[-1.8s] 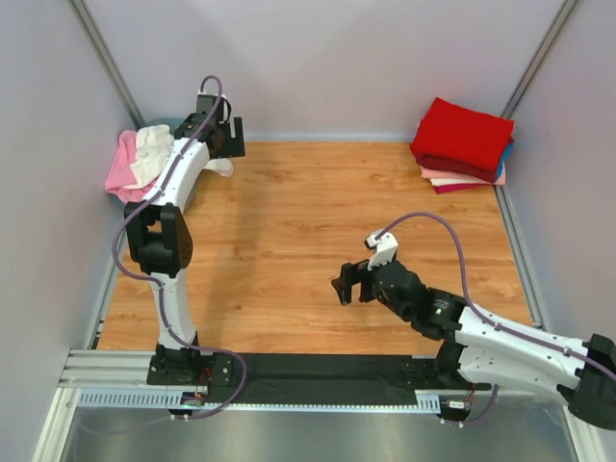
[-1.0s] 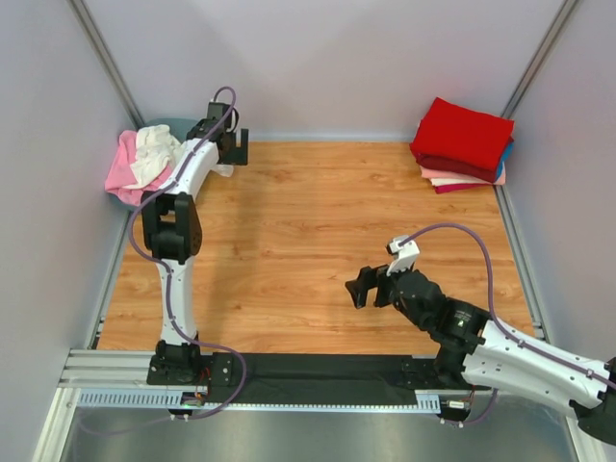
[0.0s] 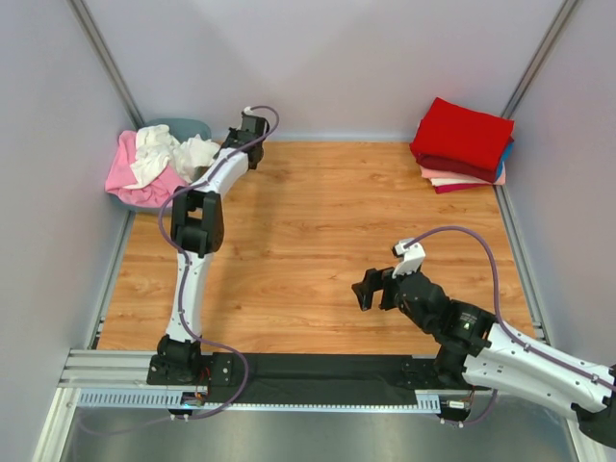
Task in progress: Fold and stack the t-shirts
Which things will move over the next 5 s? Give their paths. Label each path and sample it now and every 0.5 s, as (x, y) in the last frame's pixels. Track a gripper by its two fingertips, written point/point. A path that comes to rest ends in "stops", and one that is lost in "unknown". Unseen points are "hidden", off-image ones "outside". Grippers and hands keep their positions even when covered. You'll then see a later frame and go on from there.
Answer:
white printed t-shirt: (169, 154) (243, 139) (289, 180) (291, 235) (291, 235) (291, 235) (291, 235) (295, 235) (301, 224) (318, 245) (339, 274)
robot's left gripper: (216, 158)/(216, 158) (245, 72)/(245, 72) (305, 141)/(336, 162) (248, 231)/(281, 239) (223, 267)/(248, 258) (233, 257)/(249, 251) (242, 253)/(242, 253) (242, 248)/(242, 248) (248, 196)/(248, 196) (241, 143)/(244, 143) (280, 209)/(302, 213)
robot's right gripper: (354, 286)/(385, 277) (355, 283)/(387, 276) (381, 263)/(416, 266) (365, 265)/(400, 266) (350, 267)/(382, 270) (352, 275)/(384, 277) (373, 277)/(400, 285) (381, 273)/(385, 275) (393, 239)/(393, 239) (459, 205)/(459, 205) (450, 247)/(450, 247)

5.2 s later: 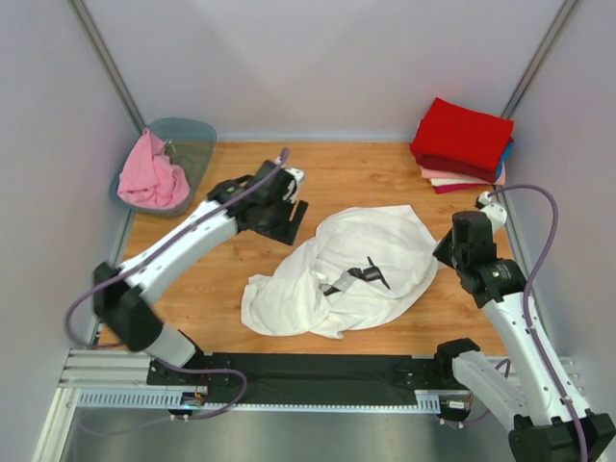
white printed t-shirt: (345, 275) (345, 275) (345, 275) (345, 274) (341, 253) (328, 228) (330, 225) (330, 225) (330, 225) (329, 224) (315, 223)
robot's left gripper: (271, 231)/(294, 240) (287, 296)/(310, 310) (305, 300)/(324, 312) (308, 305)/(308, 305) (286, 143)/(286, 143) (270, 191)/(297, 198) (229, 245)/(261, 244) (232, 271)/(257, 263) (242, 278)/(251, 275) (248, 261)/(248, 261) (198, 196)/(198, 196)
robot's right gripper: (443, 246)/(443, 246) (435, 248)/(435, 248) (435, 250)/(435, 250) (435, 252)/(435, 252) (433, 251)/(433, 251) (433, 251)/(433, 251) (430, 249)/(430, 249) (426, 253)/(426, 253) (427, 253)/(427, 253) (431, 246)/(431, 246) (467, 204)/(467, 204)

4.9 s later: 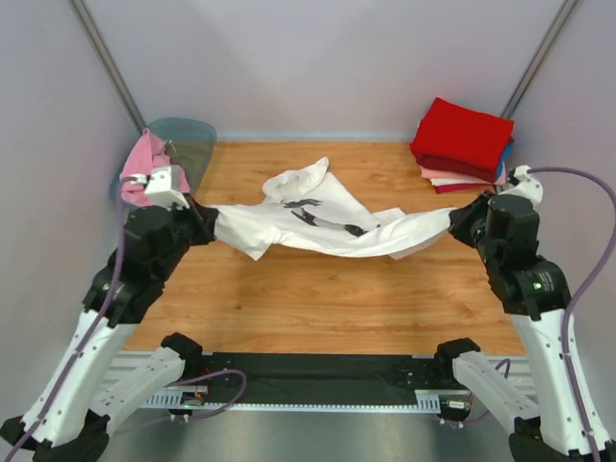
white printed t-shirt: (322, 218) (279, 245) (321, 232) (343, 241) (346, 241) (345, 242) (317, 249) stops
robot's left gripper: (216, 209)/(216, 209) (110, 159)/(110, 159) (225, 71)/(235, 71) (234, 169)/(262, 165) (256, 241)/(283, 242) (280, 256)/(305, 256) (247, 253)/(273, 249) (226, 261)/(256, 259) (234, 325)/(263, 330) (237, 365)/(264, 368) (249, 369)/(249, 369)
robot's right gripper: (455, 213)/(455, 213) (541, 197)/(541, 197) (437, 124)/(452, 132) (404, 168)/(436, 180) (390, 229)/(421, 240) (353, 262)/(383, 266) (304, 278)/(334, 278) (324, 282)/(355, 281) (347, 248)/(381, 250) (368, 256)/(401, 261) (369, 256)/(402, 261)

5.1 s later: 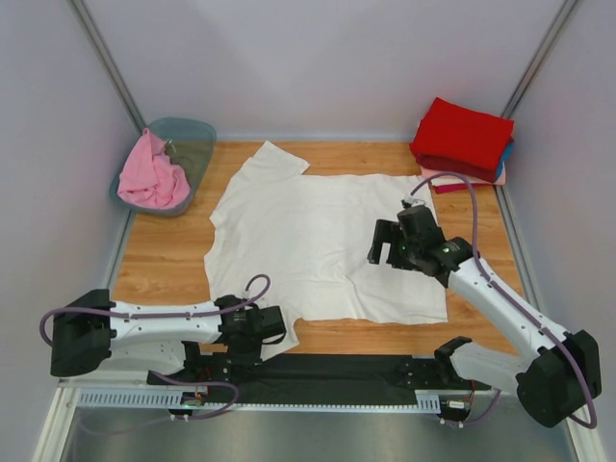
white printed t-shirt: (317, 250) (318, 245) (320, 243) (321, 242) (321, 241) (321, 233) (320, 221) stops
robot's left gripper: (249, 367)/(249, 367) (246, 320)/(246, 320) (238, 298)/(238, 298) (232, 286)/(232, 286) (229, 286)/(229, 286) (225, 284)/(225, 284) (235, 208)/(235, 208) (247, 202)/(247, 202) (227, 183)/(244, 184) (226, 261)/(246, 255) (212, 271)/(234, 261)
robot's right gripper: (370, 256)/(403, 261) (412, 281)/(437, 304) (428, 307)/(442, 335) (433, 314)/(438, 325) (434, 312)/(434, 313) (433, 302)/(433, 302) (425, 248)/(425, 248) (417, 231)/(426, 243) (434, 222)/(443, 232) (424, 244)/(440, 258) (427, 261)/(438, 272)

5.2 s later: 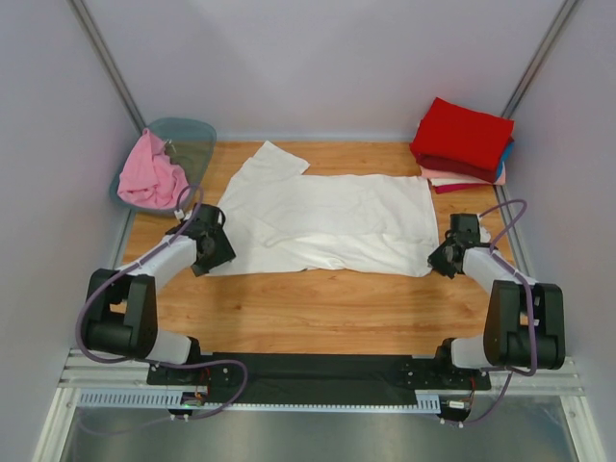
white printed t-shirt: (319, 219) (320, 219) (323, 228) (322, 238) (321, 244) stops
robot's left gripper: (208, 270)/(229, 260) (217, 262)/(217, 262) (207, 255)/(207, 255) (205, 284)/(216, 277) (233, 261)/(233, 261) (230, 281)/(230, 281) (231, 281)/(231, 281) (231, 281)/(231, 281) (237, 219)/(243, 217) (256, 148)/(273, 144) (262, 163)/(277, 157)
robot's right gripper: (432, 265)/(432, 265) (432, 265)/(432, 265) (447, 266)/(447, 266) (443, 270)/(460, 294) (360, 237)/(371, 240) (265, 272)/(267, 272) (274, 276)/(276, 276) (308, 225)/(309, 225) (347, 209)/(373, 211) (363, 246)/(395, 249) (364, 249)/(395, 251)

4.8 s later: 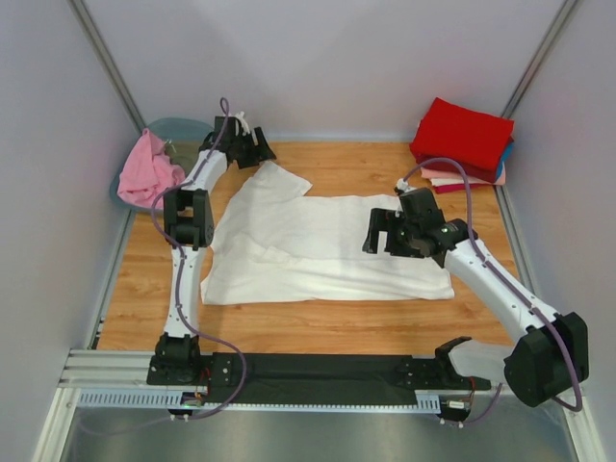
robot's left gripper: (259, 164)/(275, 158) (270, 165)/(283, 160) (275, 170)/(283, 168) (279, 177)/(279, 177) (262, 136)/(262, 136) (265, 174)/(279, 176) (260, 155)/(282, 166) (264, 165)/(280, 171) (283, 176)/(283, 176) (273, 178)/(283, 182) (271, 167)/(295, 170)
robot's right gripper: (365, 248)/(396, 251) (363, 250)/(395, 252) (362, 250)/(393, 253) (364, 248)/(395, 252) (367, 228)/(397, 235) (368, 237)/(397, 244) (367, 243)/(396, 250) (363, 247)/(391, 254) stops

